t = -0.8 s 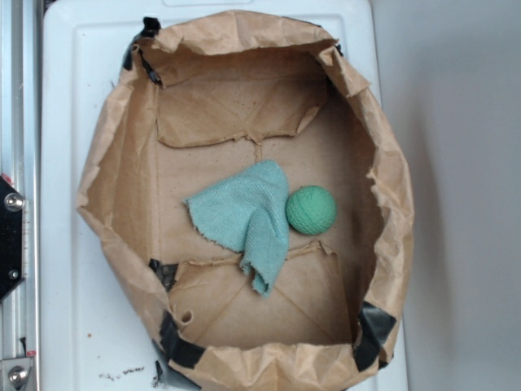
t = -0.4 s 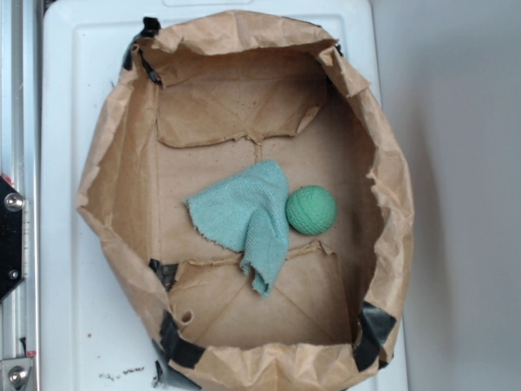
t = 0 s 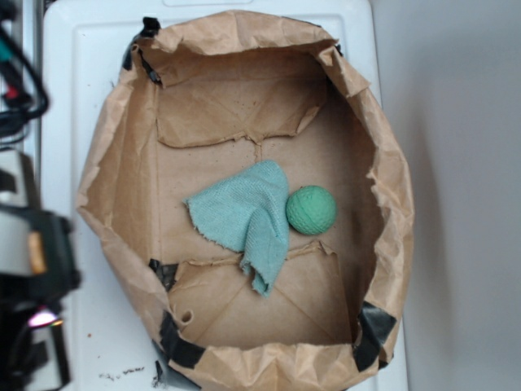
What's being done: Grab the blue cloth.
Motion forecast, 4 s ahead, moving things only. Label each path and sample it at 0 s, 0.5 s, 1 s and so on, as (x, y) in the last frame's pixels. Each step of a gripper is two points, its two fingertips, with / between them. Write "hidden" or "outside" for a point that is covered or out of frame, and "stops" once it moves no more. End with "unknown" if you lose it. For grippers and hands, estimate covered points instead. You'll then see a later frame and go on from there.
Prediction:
green ball: (311, 209) (311, 209) (311, 209) (311, 209) (311, 209) (312, 208) (309, 212) (309, 210) (296, 196)
black robot gripper: outside (154, 221)/(152, 317) (239, 205)/(234, 292) (260, 203)/(251, 286) (265, 202)/(255, 285) (262, 209)/(248, 278) (259, 237)/(249, 261) (250, 242)/(244, 258) (265, 236)/(262, 252)

